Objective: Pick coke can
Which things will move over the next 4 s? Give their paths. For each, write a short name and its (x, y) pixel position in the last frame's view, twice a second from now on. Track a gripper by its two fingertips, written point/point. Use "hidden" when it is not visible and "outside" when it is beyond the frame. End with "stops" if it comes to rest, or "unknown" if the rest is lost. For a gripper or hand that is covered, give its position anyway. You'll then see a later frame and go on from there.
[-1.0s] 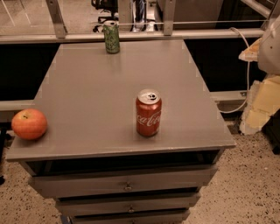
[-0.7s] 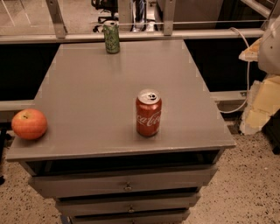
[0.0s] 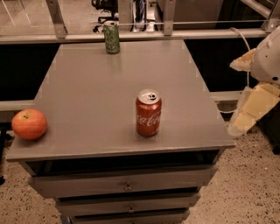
red coke can: (148, 113) (148, 113) (148, 113) (148, 113) (148, 113) (148, 113) (148, 113) (149, 113) (153, 108)
robot gripper: (232, 132)/(231, 65) (208, 132)/(210, 72) (188, 129)/(192, 75) (173, 131)/(180, 77) (158, 133)/(167, 80) (146, 134)/(157, 84) (139, 134)/(151, 92) (138, 125)/(147, 99) (143, 115)/(149, 95)

